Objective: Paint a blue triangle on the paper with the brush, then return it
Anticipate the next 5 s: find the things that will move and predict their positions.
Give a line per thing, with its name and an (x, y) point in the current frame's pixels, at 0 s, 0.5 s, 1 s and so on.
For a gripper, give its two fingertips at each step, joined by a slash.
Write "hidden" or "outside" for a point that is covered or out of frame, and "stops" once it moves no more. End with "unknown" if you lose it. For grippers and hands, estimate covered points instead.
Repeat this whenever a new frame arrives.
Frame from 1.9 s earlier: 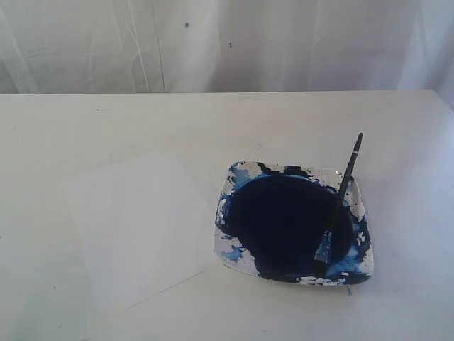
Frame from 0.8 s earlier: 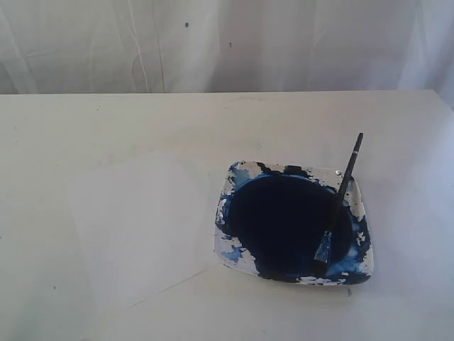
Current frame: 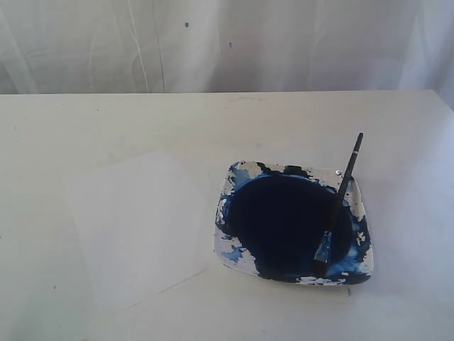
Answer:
robot's left gripper: outside outside outside outside outside outside (82, 118)/(83, 116) (75, 155)/(77, 154) (78, 171)/(79, 169) (76, 172)/(77, 171) (70, 174)/(72, 173)

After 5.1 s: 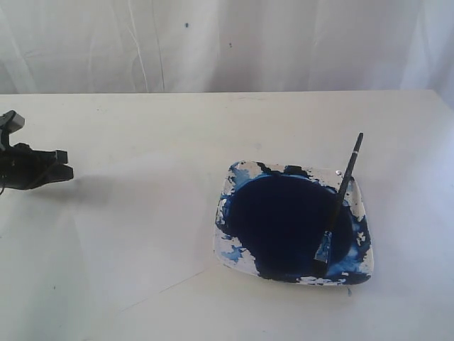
robot's left gripper: (70, 174)/(72, 173) (75, 170)/(76, 169) (80, 177)/(82, 176) (86, 159)/(88, 157) (85, 174)/(86, 174) stops

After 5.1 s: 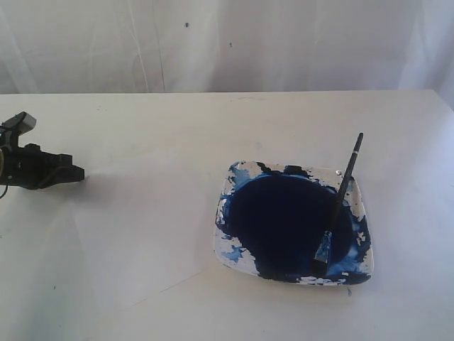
black paintbrush: (339, 206) (339, 206) (339, 206) (339, 206) (339, 206) (339, 206) (339, 206) (339, 206) (339, 206) (339, 205) (335, 192)
robot's right gripper: outside outside outside (429, 110)/(429, 110) (377, 131)/(379, 133) (350, 128)/(386, 161) (336, 122)/(367, 155) (336, 128)/(356, 148) (342, 141)/(357, 156) (347, 146)/(353, 152) (351, 138)/(354, 142)

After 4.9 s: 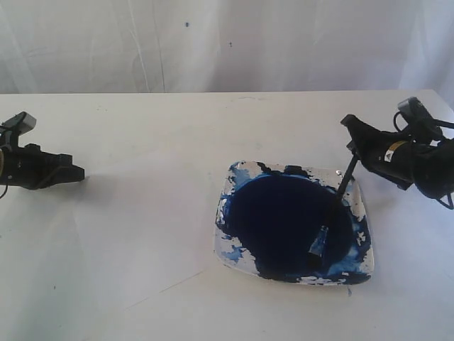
black paintbrush: (337, 200) (328, 162) (336, 130) (358, 118) (382, 110) (393, 112) (398, 119) (405, 120) (407, 122) (409, 123) (411, 122)
robot's right gripper: (351, 145)/(354, 148) (351, 96)/(354, 100) (364, 62)/(366, 66) (403, 59)/(405, 62) (428, 44)/(430, 48) (431, 50)/(434, 54) (443, 61)/(446, 65) (450, 62)/(453, 67) (450, 64)/(453, 68) outside outside

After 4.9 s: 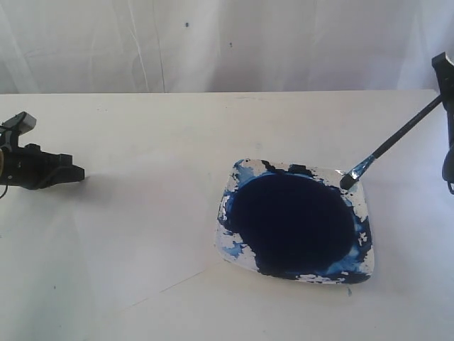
black paintbrush: (411, 124) (414, 118) (402, 116) (397, 115) (392, 116) (396, 114) (398, 112) (399, 112) (396, 108) (390, 98) (384, 88)
robot's right gripper: outside outside (451, 58)/(453, 63) (441, 56)/(444, 61) (432, 69)/(435, 73) (439, 60)/(442, 64) (442, 56)/(445, 60) (443, 54)/(446, 58) (436, 46)/(440, 50) (430, 35)/(433, 39) (415, 25)/(418, 28)

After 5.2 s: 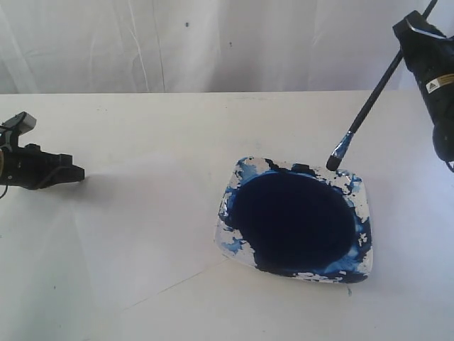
black paintbrush: (382, 85) (380, 85) (353, 83) (267, 70) (215, 65) (179, 75) (167, 85) (156, 95) (145, 104) stops
robot's right gripper: (411, 16)/(414, 19) (410, 14)/(413, 17) (392, 14)/(394, 17) outside outside outside (164, 3)/(168, 6) (158, 22)/(161, 25) (155, 25)/(158, 28) (154, 25)/(157, 28) (156, 15)/(159, 18)

